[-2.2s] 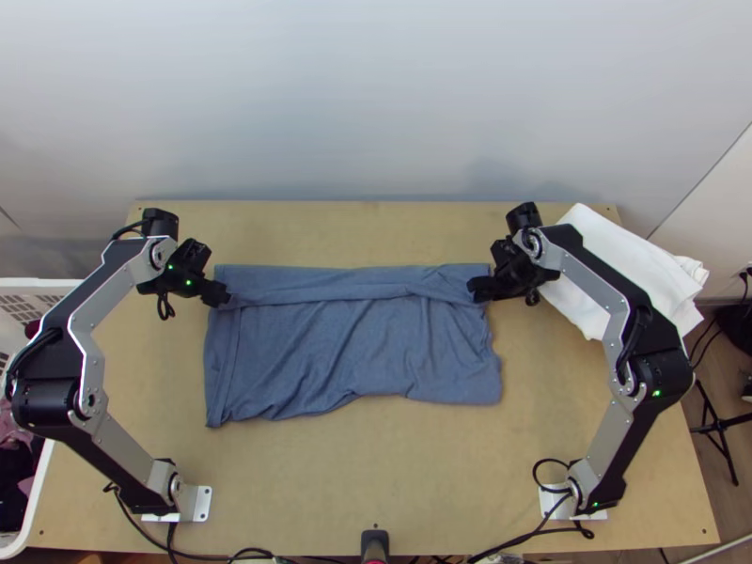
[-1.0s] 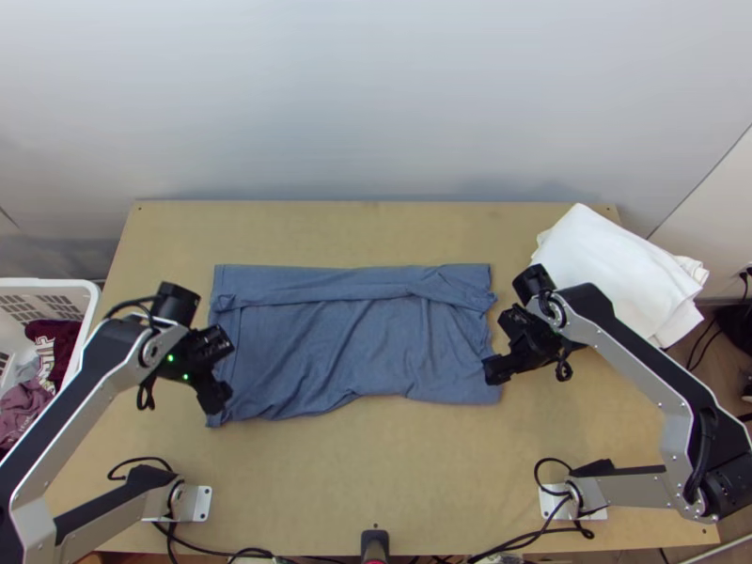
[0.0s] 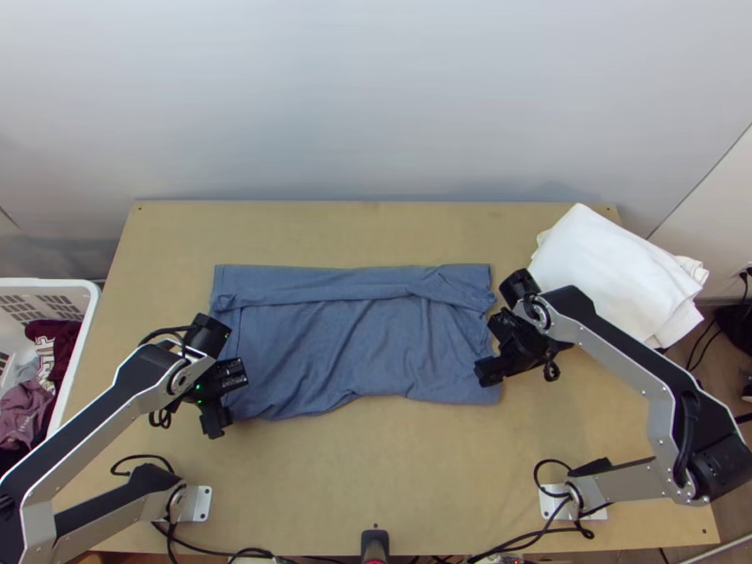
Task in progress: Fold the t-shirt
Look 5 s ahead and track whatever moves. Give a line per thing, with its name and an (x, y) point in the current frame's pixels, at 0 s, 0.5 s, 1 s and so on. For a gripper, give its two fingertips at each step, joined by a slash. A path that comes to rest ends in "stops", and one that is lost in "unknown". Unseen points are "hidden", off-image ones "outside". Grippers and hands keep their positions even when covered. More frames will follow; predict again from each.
blue t-shirt: (349, 337) (349, 337) (349, 337) (349, 337) (349, 333) (349, 324) (349, 317) (350, 311) (350, 304) stops
robot's left gripper: (217, 377)/(227, 415) (216, 386)/(224, 423) (219, 394)/(225, 415) (224, 407)/(225, 411) (216, 388)/(216, 388) (195, 343)/(195, 343) (192, 285)/(192, 285) (208, 269)/(208, 269) (209, 260)/(215, 264) (195, 236)/(223, 250) (198, 265)/(226, 268)
robot's right gripper: (478, 386)/(506, 374) (472, 382)/(499, 371) (483, 387)/(491, 384) (486, 386)/(487, 386) (491, 376)/(491, 376) (498, 358)/(498, 358) (501, 308)/(501, 308) (492, 277)/(492, 277) (487, 273)/(491, 274) (477, 270)/(505, 269) (483, 280)/(499, 275)

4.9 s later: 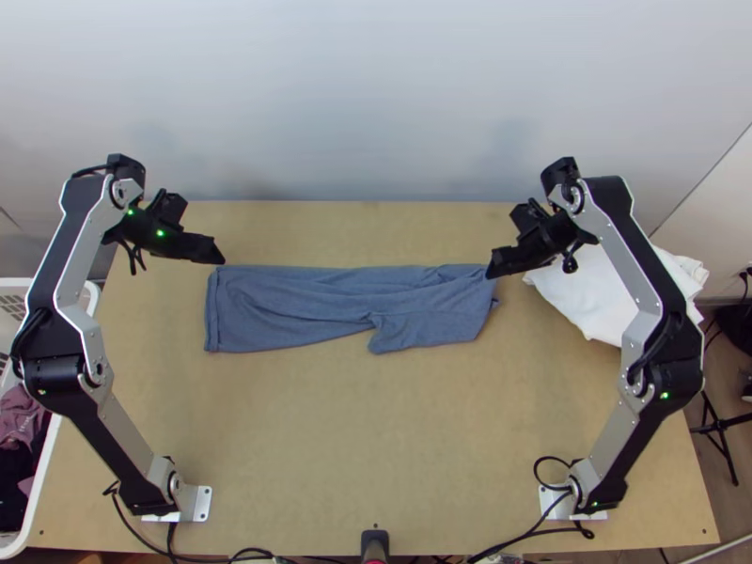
robot's left gripper: (197, 259)/(226, 264) (194, 280)/(219, 277) (192, 288)/(215, 281) (203, 293)/(224, 285) (206, 306)/(229, 302) (226, 308)/(244, 303) (243, 307)/(244, 307) (222, 300)/(222, 300) (178, 299)/(178, 299) (272, 269)/(272, 268) (391, 284)/(391, 284)
robot's right gripper: (483, 278)/(506, 273) (458, 285)/(459, 284) (422, 289)/(423, 289) (422, 288)/(422, 288) (423, 286)/(423, 286) (422, 288)/(422, 288) (416, 293)/(416, 293) (422, 280)/(422, 280) (434, 276)/(434, 276) (440, 277)/(440, 277) (466, 283)/(466, 282)

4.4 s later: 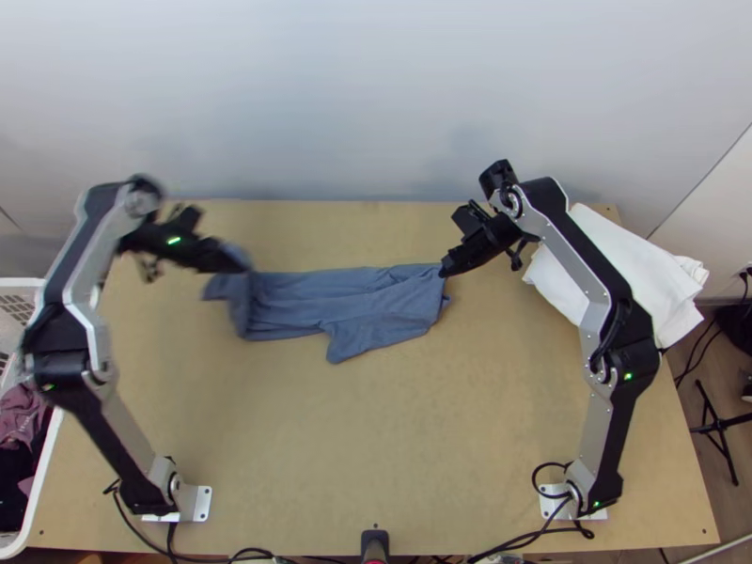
blue t-shirt: (334, 303) (348, 304) (363, 305) (375, 304) stops
robot's left gripper: (244, 274)/(244, 274) (376, 275)/(377, 275) (409, 284)/(428, 285) (382, 270)/(406, 273) (336, 283)/(339, 284) (334, 313)/(334, 313) (331, 319)/(331, 319) (332, 321)/(332, 321) (331, 323)/(331, 323) stops
robot's right gripper: (437, 277)/(438, 277) (461, 281)/(461, 281) (473, 287)/(473, 287) (469, 287)/(471, 286) (439, 284)/(440, 284) (383, 276)/(383, 276) (372, 307)/(372, 307) (455, 303)/(455, 303) (431, 278)/(431, 278) (369, 289)/(369, 289) (403, 279)/(403, 279)

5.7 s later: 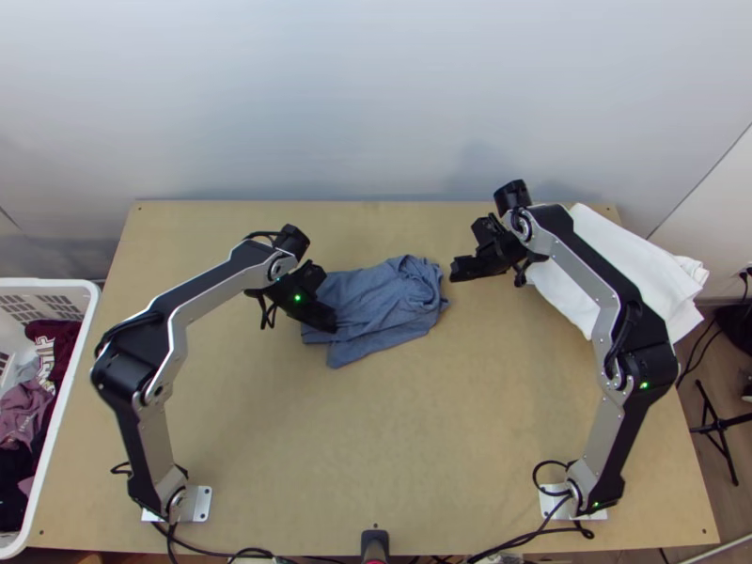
blue t-shirt: (375, 308) (374, 307) (373, 307) (369, 305) (375, 291) (443, 233) (507, 205) (568, 223) (608, 248) (614, 273) (616, 276)
robot's left gripper: (325, 330)/(334, 334) (313, 309)/(339, 322) (290, 310)/(317, 321) (280, 314)/(308, 324) (266, 314)/(295, 322) (261, 318)/(290, 325) (263, 322)/(291, 329) (265, 324)/(292, 331) (268, 326)/(296, 333) (273, 331)/(301, 338) (269, 331)/(298, 340)
robot's right gripper: (448, 281)/(465, 277) (428, 283)/(451, 285) (408, 285)/(428, 290) (393, 299)/(405, 301) (393, 275)/(395, 275) (442, 208)/(444, 209) (525, 165)/(526, 166) (604, 165)/(605, 167) (639, 250)/(640, 252) (652, 298)/(653, 302) (665, 281)/(672, 306)

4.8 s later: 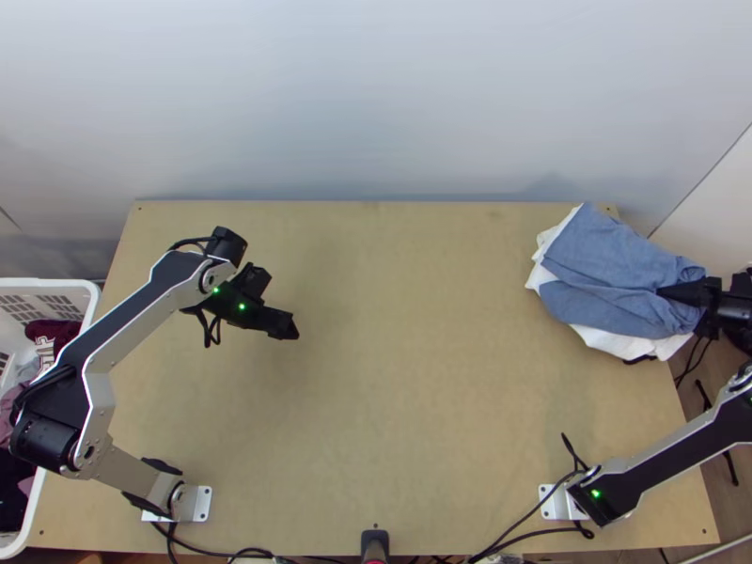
robot's left gripper: (270, 331)/(299, 339) (270, 332)/(299, 341) (263, 319)/(293, 330) (220, 299)/(257, 309) (179, 314)/(222, 329) (162, 334)/(208, 345) (166, 340)/(211, 349) stops
robot's right gripper: (652, 291)/(657, 310) (691, 273)/(699, 299) (712, 258)/(727, 282) (652, 240)/(690, 246) (560, 276)/(606, 267) (524, 298)/(568, 284) (510, 330)/(554, 313) (506, 353)/(551, 332) stops

